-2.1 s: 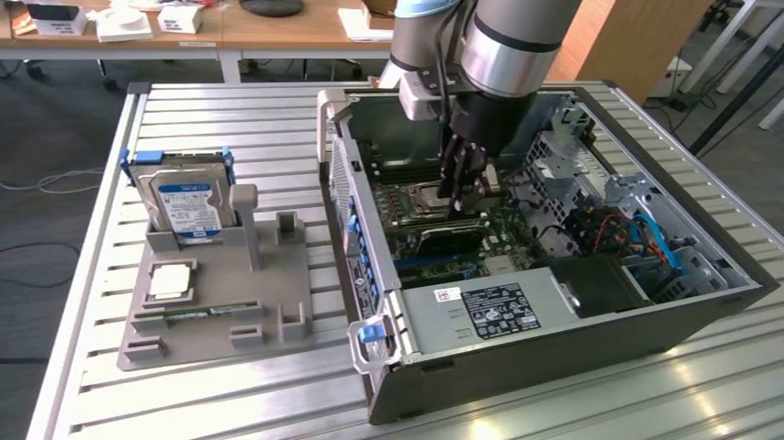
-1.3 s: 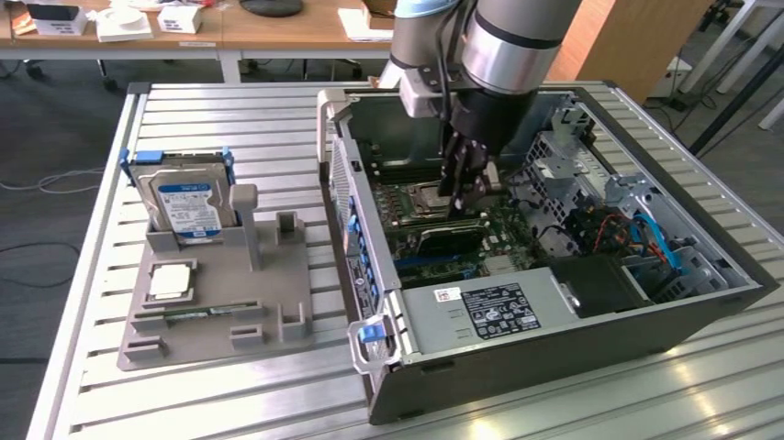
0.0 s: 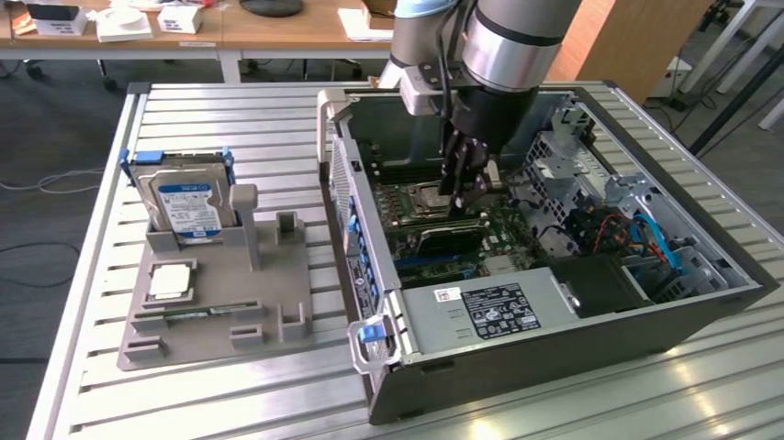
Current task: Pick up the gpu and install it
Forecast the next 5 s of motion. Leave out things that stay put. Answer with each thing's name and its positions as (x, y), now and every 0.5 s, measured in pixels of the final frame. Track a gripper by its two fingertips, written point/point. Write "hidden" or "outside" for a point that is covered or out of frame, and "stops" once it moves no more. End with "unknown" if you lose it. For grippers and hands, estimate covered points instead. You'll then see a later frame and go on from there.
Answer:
robot gripper: (457, 216)/(445, 196) (459, 209)/(447, 189) (461, 203)/(449, 184) (463, 198)/(451, 179) (464, 193)/(452, 175) (464, 192)/(452, 175) (464, 192)/(452, 175) (461, 187)/(454, 178) stops

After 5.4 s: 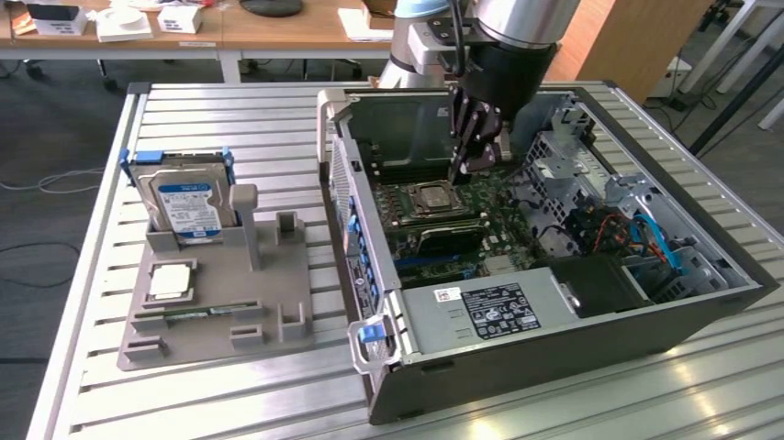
robot gripper: (457, 183)/(456, 181) (456, 188)/(455, 185) (455, 190)/(454, 188) (454, 192)/(453, 189) (454, 194)/(453, 192) (453, 196)/(452, 194) stops

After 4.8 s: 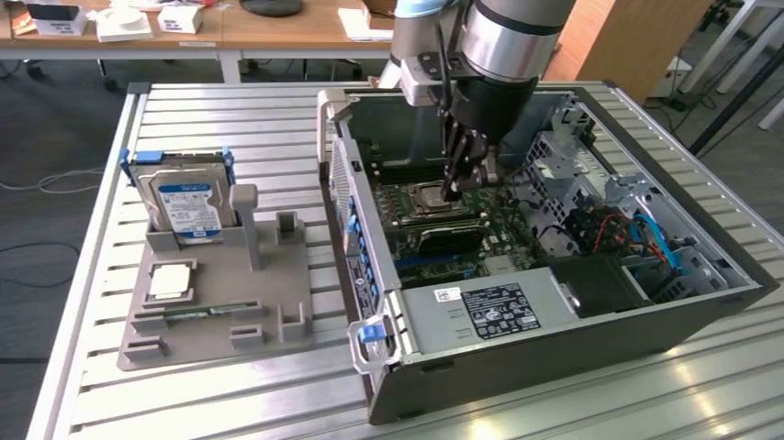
robot gripper: (450, 200)/(448, 198) (450, 201)/(448, 199) (448, 204)/(447, 202) (447, 208)/(446, 205) (446, 211)/(445, 208) (446, 213)/(445, 210) stops

